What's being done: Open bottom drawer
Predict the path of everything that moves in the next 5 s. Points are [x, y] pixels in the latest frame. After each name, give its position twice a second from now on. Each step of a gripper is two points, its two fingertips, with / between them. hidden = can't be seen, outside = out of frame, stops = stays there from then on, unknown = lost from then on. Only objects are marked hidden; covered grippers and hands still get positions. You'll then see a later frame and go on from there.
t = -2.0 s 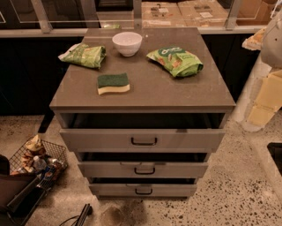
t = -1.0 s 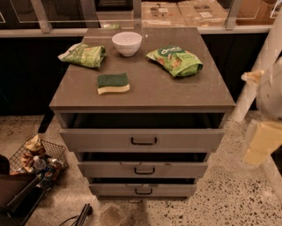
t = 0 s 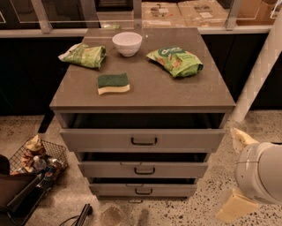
robot gripper with yellow fingers: [232, 129]/[220, 218] [232, 138]/[221, 220] [228, 165]/[221, 224] [223, 184]/[219, 224] [216, 192]/[214, 224] [214, 191]/[213, 224] [208, 183]/[207, 224] [194, 182]/[194, 224] [186, 185]/[186, 224] [178, 187]/[178, 224] [171, 186]/[172, 224]

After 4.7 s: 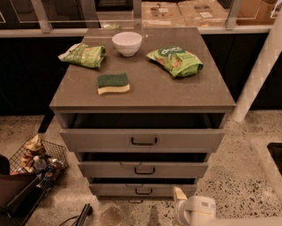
robot gripper with yellow fingers: [175, 188]/[175, 224] [169, 185]/[171, 224] [166, 183]/[169, 224] [163, 181]/[166, 221] [161, 179]/[164, 218] [160, 179]/[163, 214] [160, 178]/[162, 210] [159, 179]/[161, 205] [159, 181]/[161, 200] [159, 183]/[160, 197] [159, 184]/[160, 197]

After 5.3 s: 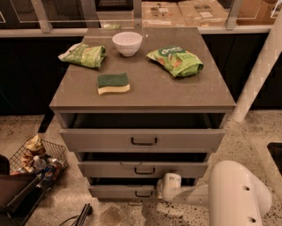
gray drawer with black handle: [143, 189] [142, 190] [143, 191] [143, 192] [143, 192] [143, 193] [143, 193] [143, 194] [143, 195] [143, 197] [143, 199]
robot gripper with yellow fingers: [159, 185]/[160, 197] [159, 186]/[160, 199] [160, 188]/[161, 201] [160, 190]/[161, 202] [161, 192]/[161, 204] [161, 193]/[162, 205] [161, 193]/[162, 205] [161, 195]/[162, 207] [161, 198]/[162, 209] [162, 201]/[163, 213] [163, 205]/[163, 219]

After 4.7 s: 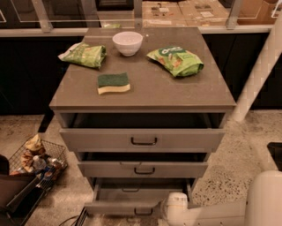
robot gripper with yellow fingers: [162, 203]/[163, 215] [163, 206]/[163, 221] [163, 207]/[163, 224] [160, 209]/[161, 224] [162, 208]/[164, 224] [167, 205]/[168, 222] [175, 201]/[176, 215] [180, 198]/[182, 207] [177, 198]/[179, 205] [175, 202]/[178, 207] [175, 208]/[178, 212]

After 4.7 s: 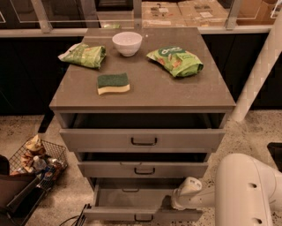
gray drawer with black handle: [143, 200] [143, 203] [143, 205] [143, 207] stops
robot gripper with yellow fingers: [175, 203]/[177, 208] [175, 210]/[178, 214] [176, 216]/[179, 220] [177, 220]/[180, 224] [177, 222]/[179, 224] [176, 223]/[179, 224] [176, 224]/[179, 224] [176, 223]/[179, 224] [175, 216]/[178, 219] [175, 212]/[179, 215] [176, 221]/[181, 221]

